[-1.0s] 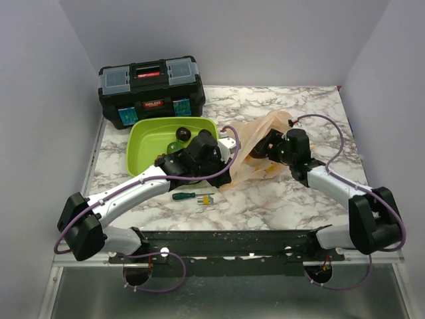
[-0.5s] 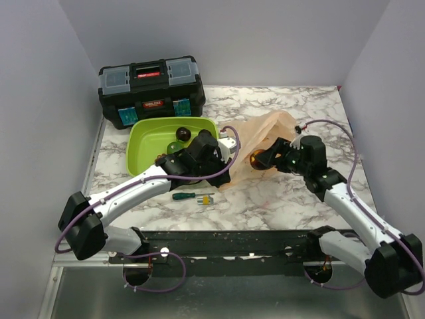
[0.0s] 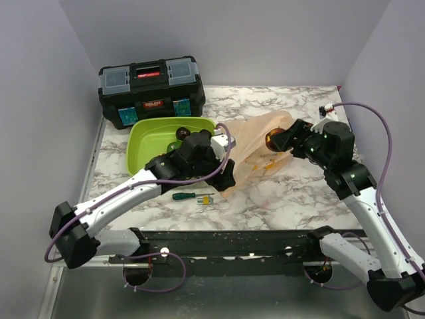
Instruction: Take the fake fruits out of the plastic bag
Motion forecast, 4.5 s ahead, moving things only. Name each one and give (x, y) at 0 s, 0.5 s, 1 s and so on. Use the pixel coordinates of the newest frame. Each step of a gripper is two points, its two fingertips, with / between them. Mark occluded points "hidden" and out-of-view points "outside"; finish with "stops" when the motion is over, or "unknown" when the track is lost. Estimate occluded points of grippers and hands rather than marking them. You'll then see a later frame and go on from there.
dark red fake fruit: (276, 140) (219, 136) (175, 136) (161, 138) (163, 138) hidden hidden (172, 136) stops
robot's left gripper: (223, 171)/(235, 183) (171, 160)/(192, 174) (144, 174)/(167, 185) (145, 174)/(168, 186) (145, 174)/(168, 186) (146, 174)/(168, 186) (147, 174)/(169, 186) (147, 174)/(170, 186) (149, 168)/(173, 179) (135, 157)/(160, 164)
robot's right gripper: (274, 137)/(289, 140) (233, 130)/(248, 132) (166, 135)/(182, 133) (156, 140)/(171, 137) (158, 138)/(173, 133) (160, 140)/(175, 135) (160, 142)/(179, 134) (189, 137)/(212, 132) (280, 141)/(303, 143) (309, 147)/(329, 153)

